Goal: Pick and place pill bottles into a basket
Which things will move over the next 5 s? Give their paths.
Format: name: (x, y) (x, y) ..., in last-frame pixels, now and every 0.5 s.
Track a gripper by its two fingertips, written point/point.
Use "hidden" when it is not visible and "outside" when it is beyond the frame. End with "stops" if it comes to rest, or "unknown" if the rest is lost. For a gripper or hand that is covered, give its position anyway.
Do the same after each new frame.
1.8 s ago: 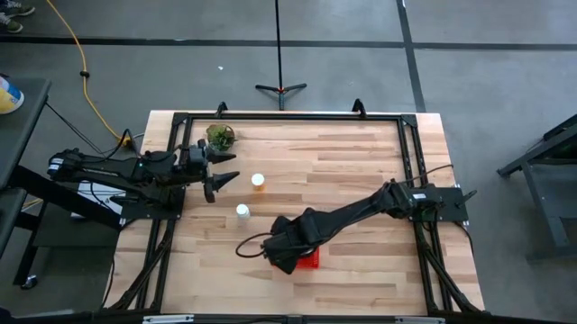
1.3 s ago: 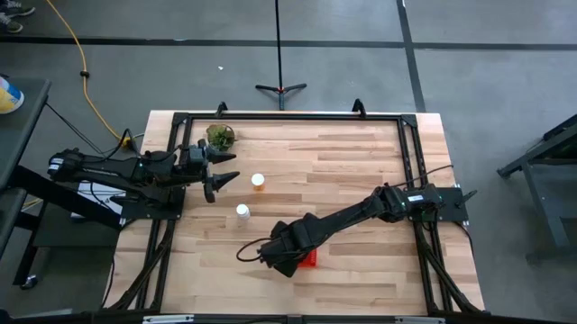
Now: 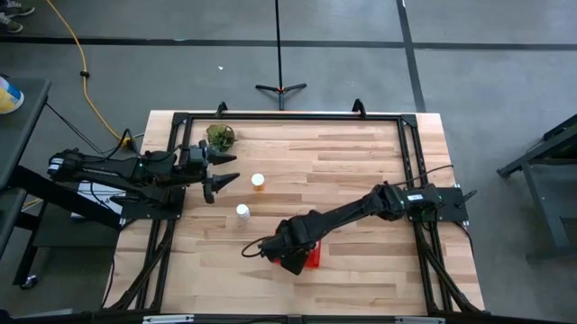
robot's left gripper: (237, 158)/(240, 175) (237, 158)/(240, 175) (237, 158)/(240, 175) (237, 158)/(240, 175) (237, 159)/(240, 176) (235, 154)/(238, 173) (222, 151)/(226, 169) (223, 160)/(226, 178) (221, 157)/(226, 174) (223, 187)/(226, 202) (227, 197)/(230, 212)
robot's right gripper: (304, 250)/(311, 238) (304, 251)/(311, 236) (300, 244)/(308, 230) (295, 249)/(302, 235) (283, 243)/(291, 229) (267, 216)/(277, 201) (278, 198)/(287, 182) (291, 159)/(303, 141) (325, 153)/(336, 132) (348, 160)/(357, 141) (344, 158)/(353, 139)

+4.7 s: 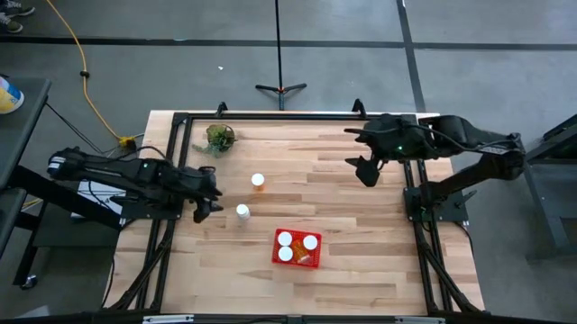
white pill bottle: (243, 213) (243, 213) (243, 213) (243, 213) (244, 214) (248, 214) (264, 212) (282, 232) (302, 254) (308, 252) (308, 238)
robot's left gripper: (221, 195)/(224, 209) (229, 199)/(233, 214) (236, 200)/(239, 215) (241, 204)/(245, 218) (244, 206)/(248, 220) (245, 210)/(247, 221) (266, 208)/(266, 219) (285, 226)/(284, 239) (305, 247)/(302, 260) (311, 245)/(309, 257) (312, 232)/(311, 245)

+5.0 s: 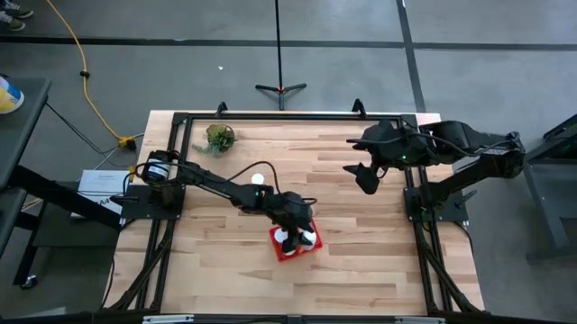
orange pill bottle with white cap: (258, 183) (258, 183) (258, 183) hidden (258, 183) (258, 183) (258, 183) (258, 183) (260, 183) (277, 186) (287, 184)
robot's left gripper: (312, 232)/(311, 245) (325, 230)/(323, 244) (320, 192)/(319, 208) (271, 173)/(273, 186) (253, 179)/(257, 192) (251, 178)/(256, 192) (252, 174)/(257, 188) (251, 169)/(258, 186) (257, 176)/(264, 194) (259, 170)/(267, 187) (276, 172)/(278, 191)
robot's right gripper: (344, 167)/(352, 148) (346, 168)/(354, 149) (352, 168)/(360, 148) (360, 161)/(368, 141) stops

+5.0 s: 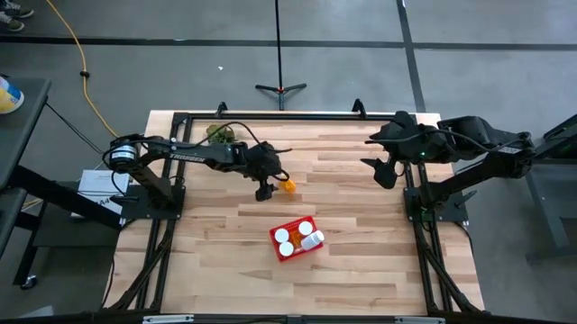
orange pill bottle with white cap: (287, 184) (284, 186) (282, 190) (287, 189) (287, 189) (287, 189) (285, 194) (285, 204) (292, 224) (295, 233) (293, 238)
robot's left gripper: (276, 172)/(278, 191) (286, 172)/(281, 190) (277, 179)/(267, 194) (284, 180)/(278, 197) (290, 182)/(287, 199) (286, 183)/(283, 200) (281, 191)/(281, 201) (280, 198)/(278, 209) (292, 221)/(289, 234) (292, 227)/(290, 239) (289, 233)/(286, 246)
robot's right gripper: (361, 159)/(369, 138) (361, 161)/(369, 140) (361, 163)/(369, 143) (361, 163)/(369, 143) (361, 164)/(368, 144) (361, 166)/(368, 146) (361, 168)/(368, 148) (361, 170)/(367, 150) (361, 167)/(367, 146) (360, 170)/(366, 149) (358, 172)/(365, 152)

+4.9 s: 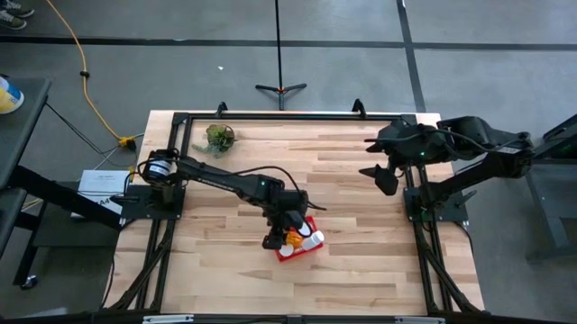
robot's left gripper: (287, 233)/(285, 245) (293, 224)/(289, 241) (308, 204)/(305, 222) (300, 169)/(299, 184) (280, 151)/(279, 167) (245, 150)/(243, 166) (217, 151)/(214, 163) (210, 154)/(206, 164) (207, 159)/(205, 167) (208, 161)/(207, 167) (208, 161)/(208, 163)
robot's right gripper: (359, 171)/(365, 152) (355, 176)/(360, 156) (355, 172)/(361, 152) (373, 156)/(378, 135) (380, 154)/(383, 133) (388, 153)/(389, 131) (397, 150)/(397, 129) (407, 151)/(404, 131) (400, 161)/(397, 149) (396, 161)/(395, 158) (395, 160)/(395, 160)

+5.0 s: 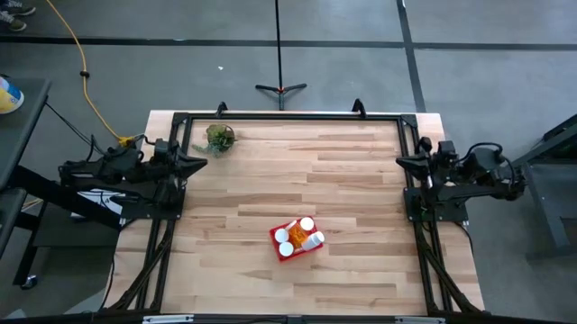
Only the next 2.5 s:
robot's left gripper: (208, 161)/(208, 163) (213, 162)/(213, 166) (213, 160)/(214, 165) (213, 160)/(215, 164) (218, 169)/(217, 174) (222, 169)/(222, 171)
robot's right gripper: (395, 160)/(395, 160) (377, 163)/(377, 163) (373, 160)/(373, 160) stops

